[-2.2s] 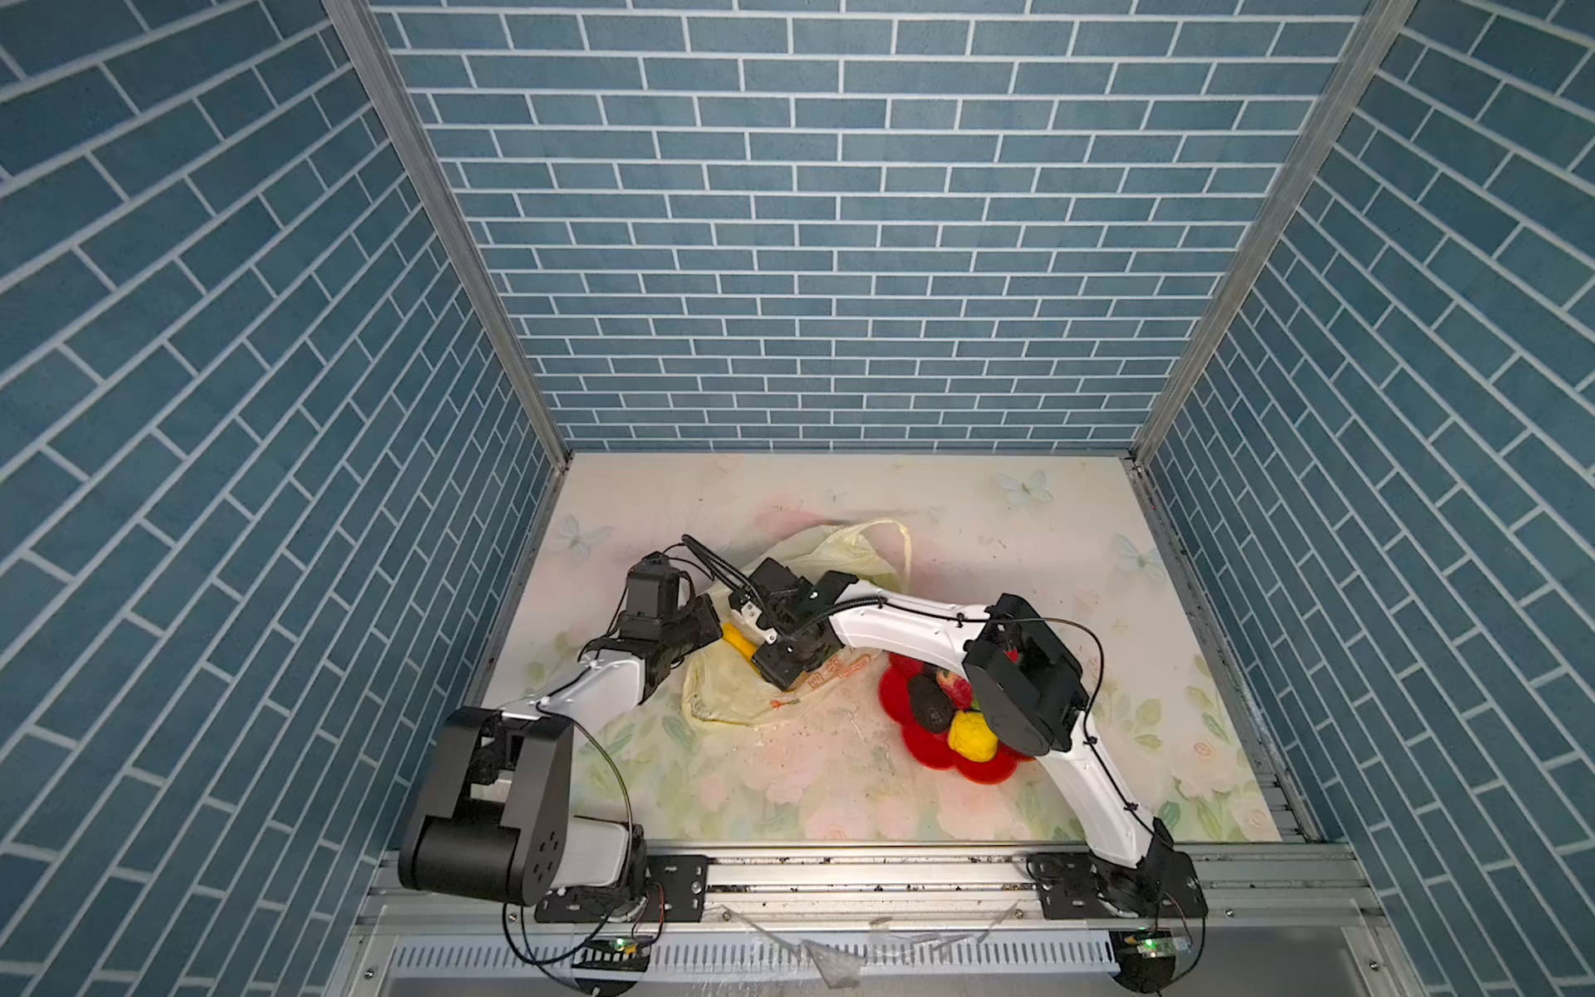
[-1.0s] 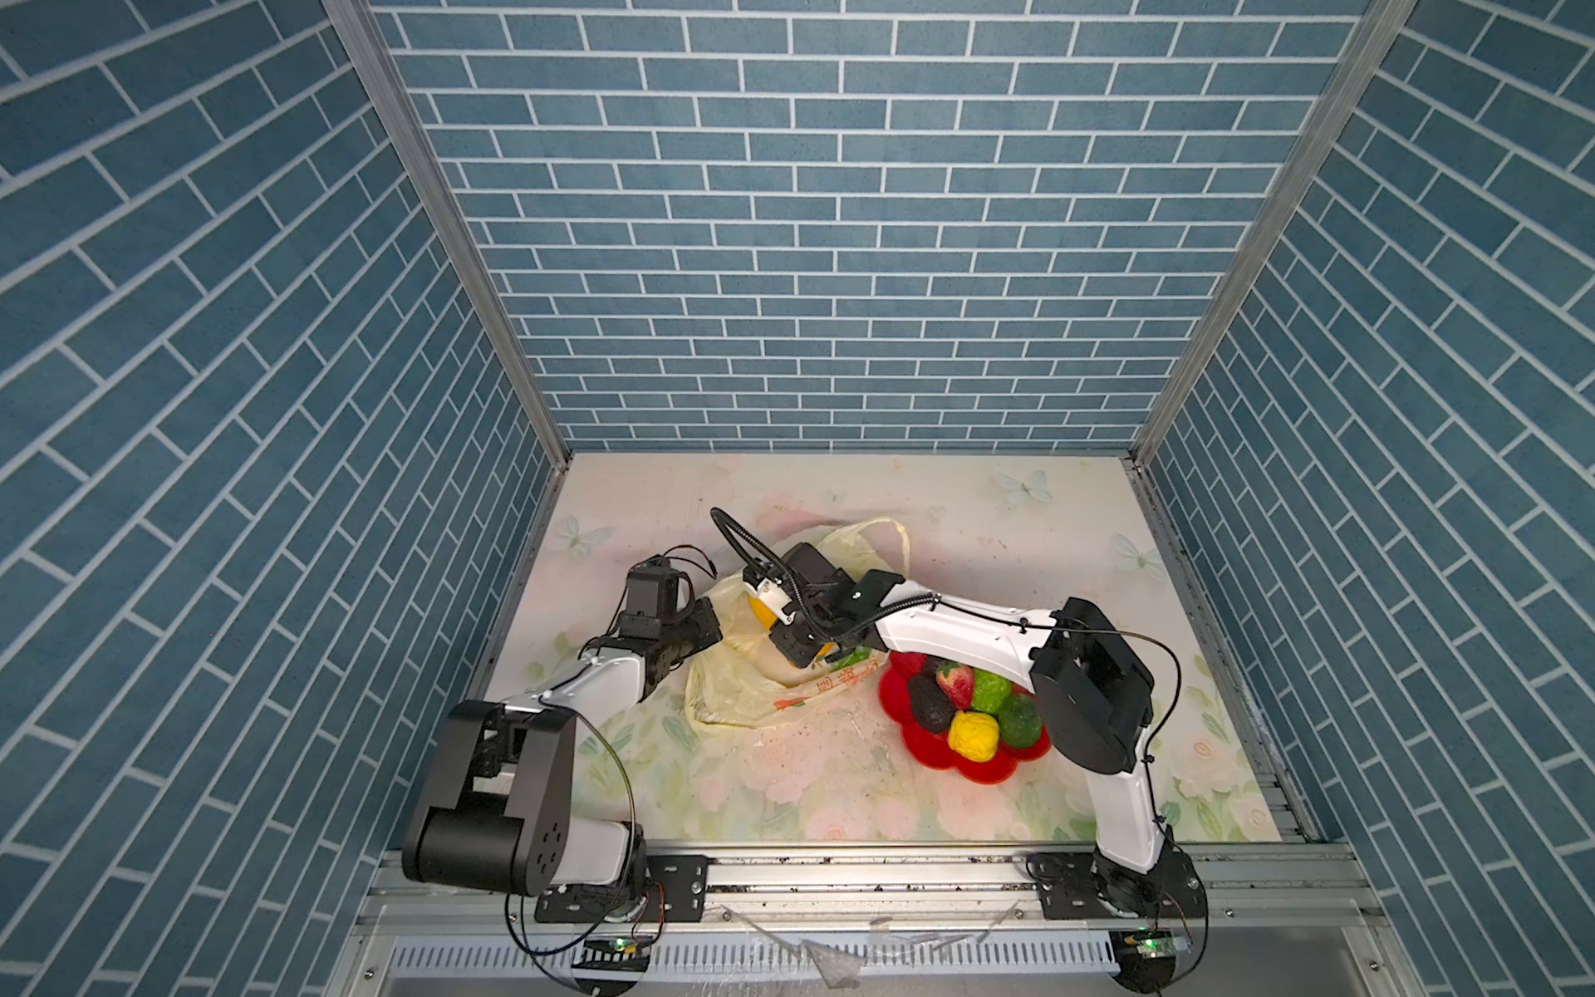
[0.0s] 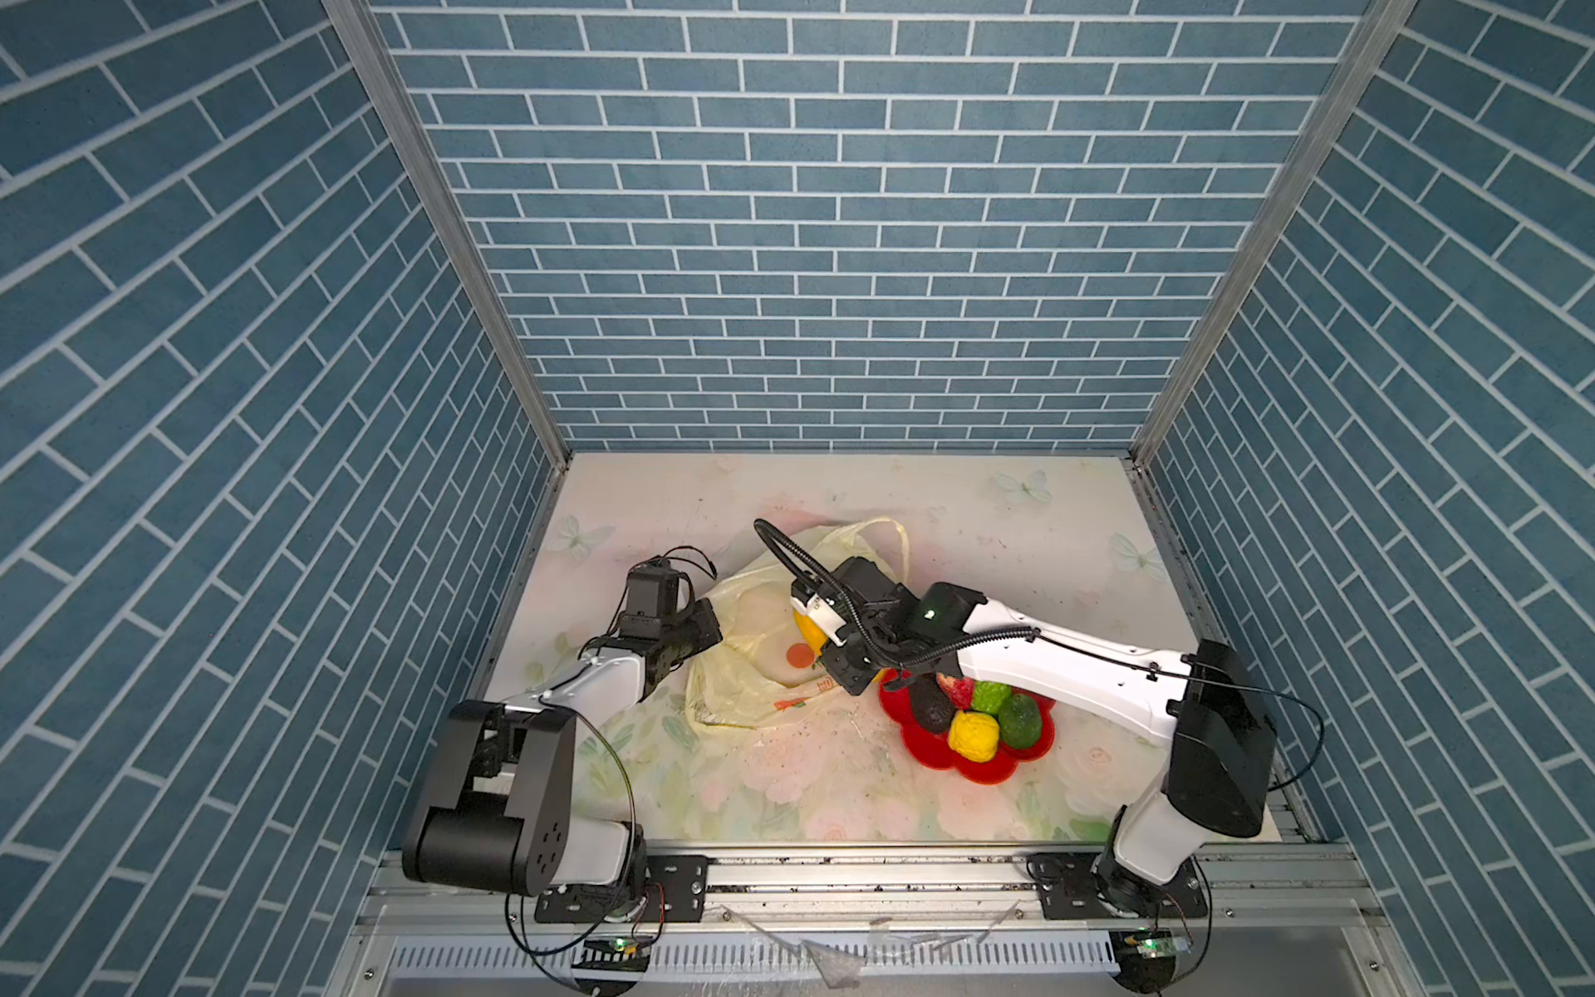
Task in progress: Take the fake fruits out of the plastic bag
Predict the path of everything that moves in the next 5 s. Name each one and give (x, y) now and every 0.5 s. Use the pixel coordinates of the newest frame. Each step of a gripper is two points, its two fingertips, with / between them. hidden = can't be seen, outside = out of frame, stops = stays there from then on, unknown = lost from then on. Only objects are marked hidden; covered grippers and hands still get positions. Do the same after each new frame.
yellow banana: (830, 651) (878, 673) (910, 696) stops
robot's right gripper: (826, 662)/(836, 650) (868, 676)/(881, 667) (893, 691)/(907, 685) (896, 693)/(910, 687) (903, 693)/(918, 688) (905, 700)/(920, 695) (896, 703)/(928, 692) (898, 666)/(928, 657) (835, 593)/(861, 589) (827, 593)/(859, 590) (825, 603)/(866, 599)

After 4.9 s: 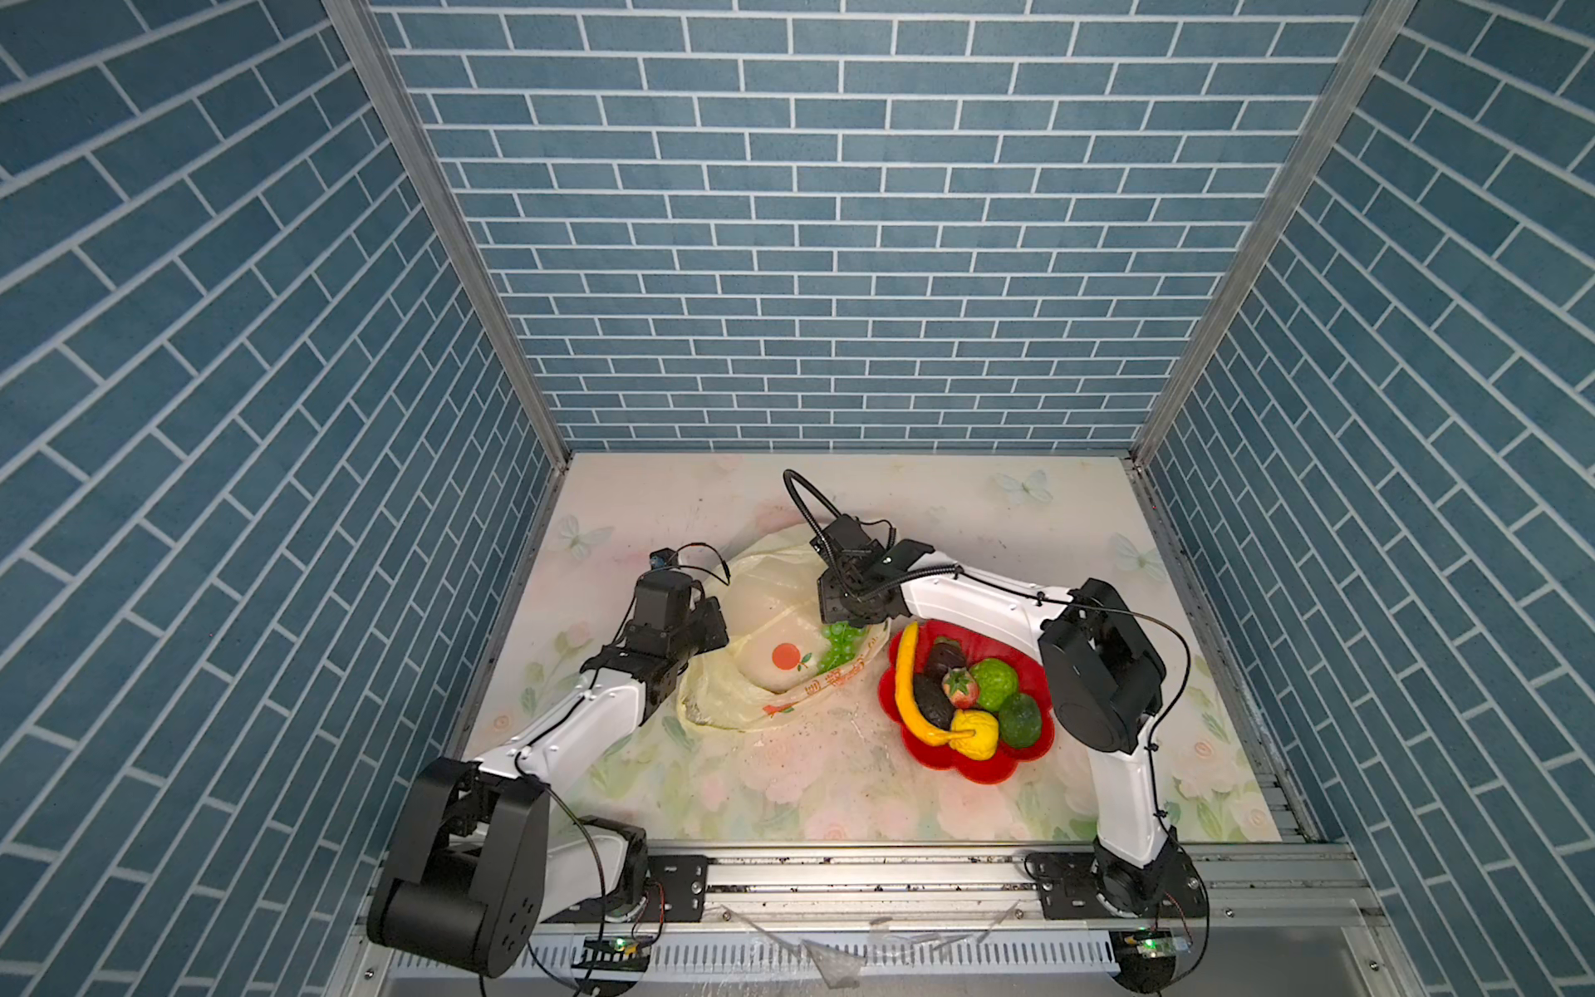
green grape bunch: (842, 628) (842, 628) (838, 625) (832, 622) (832, 612) (874, 597) (955, 601) (1000, 636) (994, 651) stops
pale yellow plastic bag: (780, 628) (780, 628) (779, 628) (778, 628) (779, 627) (781, 625) (783, 623) (783, 623) (786, 617) (800, 594) (814, 570)
robot's left gripper: (712, 612)/(713, 612) (711, 612)/(712, 612) (712, 613)/(713, 612) (712, 614)/(713, 614) (709, 617)/(710, 617) (707, 618)/(707, 618) (706, 617)/(706, 617) (705, 618)/(706, 618) (705, 618)/(705, 618) (705, 618)/(705, 618) (727, 562)/(728, 562)
robot's right gripper: (826, 603)/(863, 599) (824, 607)/(871, 601) (818, 607)/(857, 603) (821, 603)/(839, 601) (811, 590)/(825, 587) (848, 567)/(863, 563) (948, 573)/(964, 570) (1011, 600)/(1026, 597) (977, 627)/(991, 619) (953, 644)/(976, 632) (948, 640)/(990, 622)

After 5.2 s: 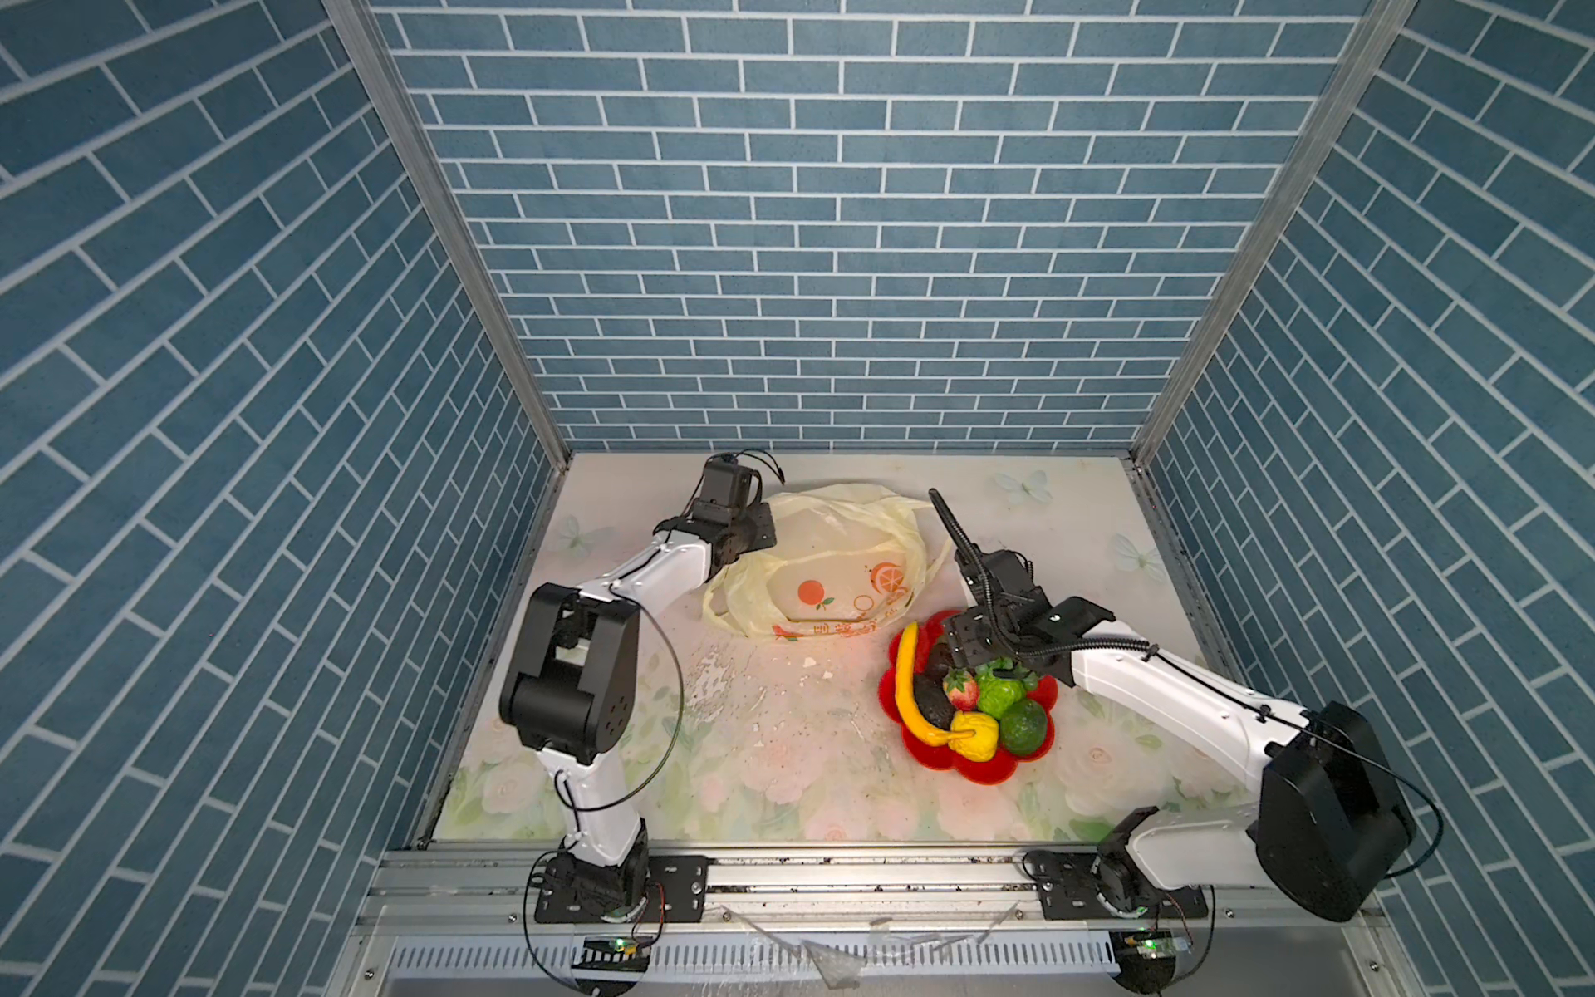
yellow banana: (912, 690) (912, 690) (912, 690) (912, 690) (912, 690) (882, 683) (851, 675) (835, 670) stops
green grape bunch: (992, 651) (992, 651) (992, 651) (991, 649) (989, 648) (958, 639) (926, 630) (910, 626) stops
pale yellow plastic bag: (820, 561) (870, 530) (897, 518) stops
red flower-shaped bowl: (967, 695) (967, 695) (967, 695) (967, 695) (967, 695) (936, 686) (906, 676) (890, 670) stops
yellow lemon-like fruit: (972, 735) (972, 735) (972, 735) (972, 735) (972, 735) (942, 725) (913, 716) (897, 710) stops
dark green round fruit: (1022, 728) (1022, 728) (1022, 728) (1022, 728) (1022, 728) (991, 716) (961, 704) (945, 698) stops
robot's left gripper: (757, 526)/(757, 526) (827, 486)/(827, 486) (825, 476)/(840, 479) (797, 492)/(845, 501) (742, 543)/(800, 540) (698, 595)/(756, 582) (669, 617)/(728, 601) (618, 607)/(680, 589) (590, 616)/(653, 603) (617, 591)/(678, 588) (618, 589)/(679, 588)
robot's right gripper: (951, 633)/(998, 617) (957, 623)/(1007, 615) (970, 605)/(1025, 608) (1031, 633)/(1076, 665) (1030, 653)/(1051, 701) (982, 639)/(1002, 684) (935, 611)/(956, 652) (999, 606)/(1041, 646) (1049, 588)/(1112, 595) (1055, 599)/(1115, 604) (1072, 595)/(1133, 607)

